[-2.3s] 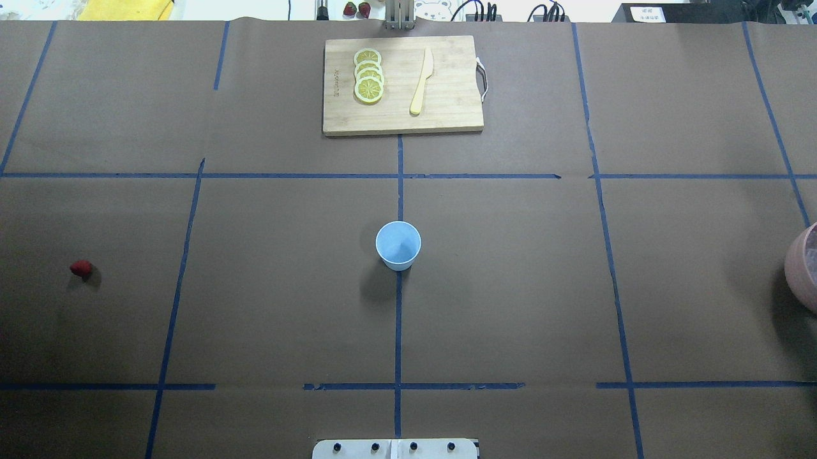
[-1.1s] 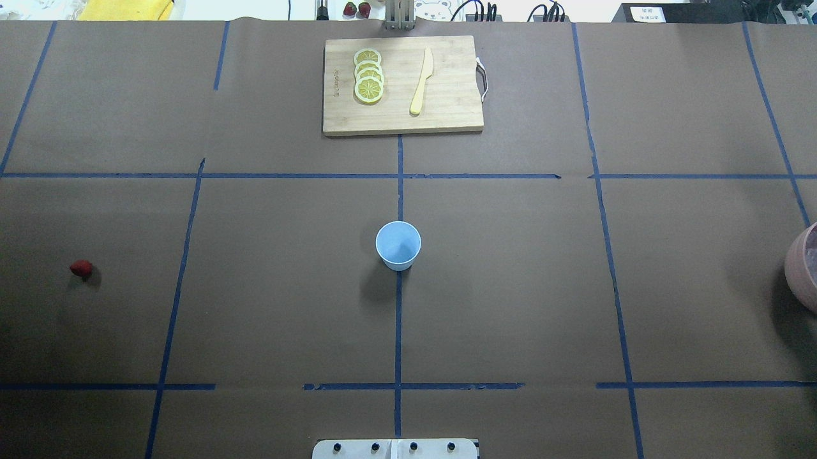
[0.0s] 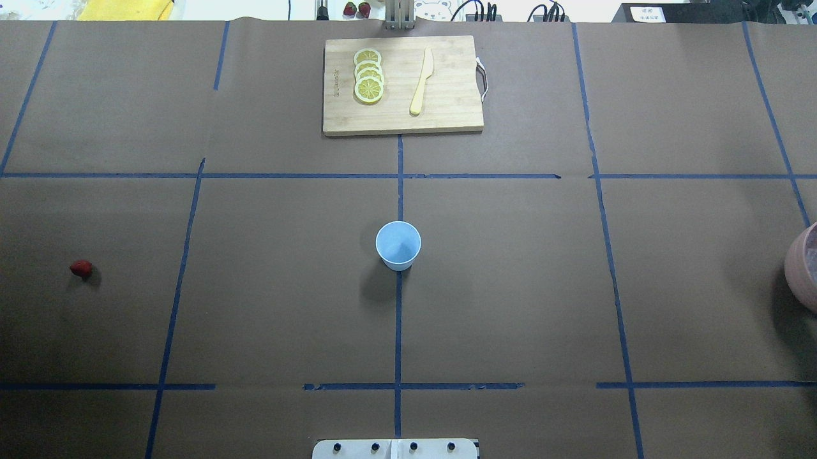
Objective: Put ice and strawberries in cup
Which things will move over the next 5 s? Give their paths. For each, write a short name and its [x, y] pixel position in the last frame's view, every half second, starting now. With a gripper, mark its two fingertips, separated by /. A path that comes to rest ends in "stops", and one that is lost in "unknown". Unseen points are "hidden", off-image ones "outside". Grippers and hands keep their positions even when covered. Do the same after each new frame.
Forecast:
clear ice cube: hidden hidden hidden hidden hidden [734, 180] [554, 215] [429, 241] [396, 238] [398, 235] [395, 243]
robot gripper: outside outside outside outside outside [728, 176]/[744, 172] [548, 213]/[564, 210] [420, 238]/[439, 240] [387, 238]/[405, 239] [390, 234]/[407, 235] [380, 231]/[417, 232]

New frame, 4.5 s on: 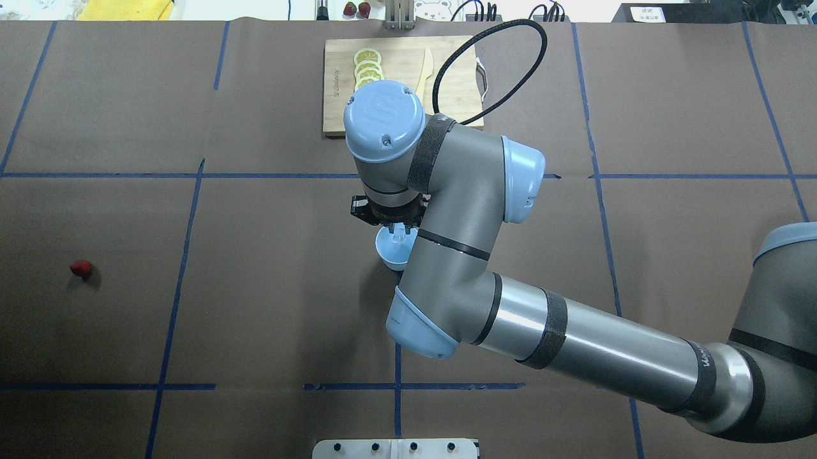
clear ice cube: [398, 235] [395, 244] [392, 254] stops
robot gripper: [391, 233]/[407, 235] [378, 231]/[417, 232] [367, 228]/[428, 229] [436, 204]/[496, 202] [579, 203]/[625, 194] [734, 205]/[762, 188] outside outside outside outside outside

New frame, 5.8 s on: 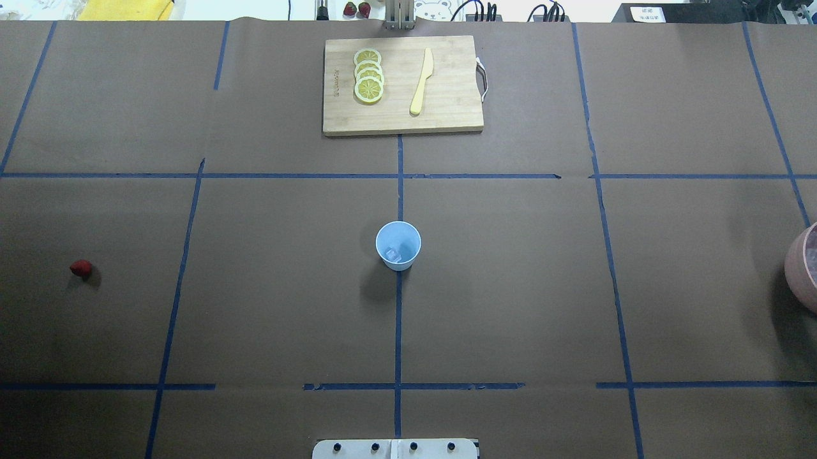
clear ice cube: hidden hidden hidden hidden hidden hidden hidden hidden [714, 193] [562, 204] [444, 218]
robot gripper: outside outside outside outside outside outside outside outside [702, 197]/[723, 195] [550, 208]/[572, 207] [433, 222]/[455, 223]

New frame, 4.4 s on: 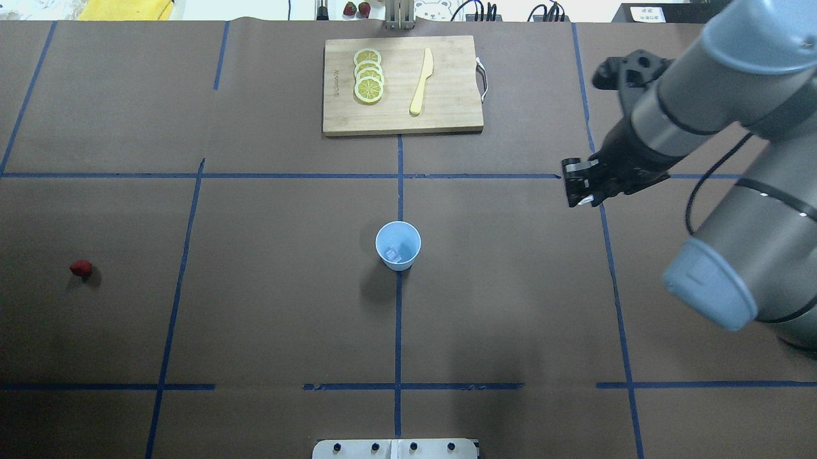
clear ice cube: [585, 201] [467, 216] [385, 230] [388, 243] [393, 245] [401, 248] stops
robot gripper: [573, 205]/[595, 204] [456, 219]/[478, 220] [374, 233]/[396, 235] [377, 244]/[399, 246] [382, 245]/[404, 247] [375, 240]/[425, 241] [421, 213]/[482, 209] [530, 186]/[586, 171] [681, 180]/[732, 158] [765, 179]/[812, 156] outside

